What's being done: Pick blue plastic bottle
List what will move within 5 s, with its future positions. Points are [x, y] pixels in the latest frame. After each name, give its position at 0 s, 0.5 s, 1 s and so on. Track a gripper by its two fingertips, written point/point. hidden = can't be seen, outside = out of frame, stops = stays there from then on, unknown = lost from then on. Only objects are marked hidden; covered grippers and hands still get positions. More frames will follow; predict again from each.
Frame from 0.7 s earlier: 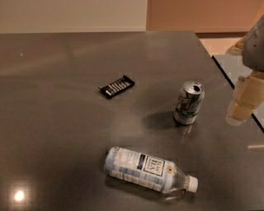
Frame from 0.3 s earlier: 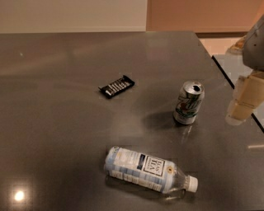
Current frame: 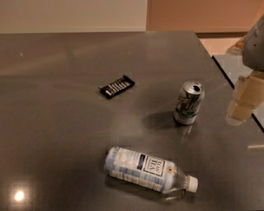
blue plastic bottle: [147, 170] [147, 170] [147, 170] [147, 170] [147, 170] [147, 170] [147, 170] [147, 169] [146, 165] [146, 157] [148, 141]
robot gripper: [232, 122]/[227, 52] [222, 137]/[217, 63] [214, 151]/[208, 73] [197, 196]/[188, 110] [183, 209]/[173, 134] [170, 209]/[161, 144] [159, 209]/[156, 144] [152, 207]/[153, 146] [150, 193]/[151, 148] [149, 179]/[150, 145] [150, 164]/[152, 128]

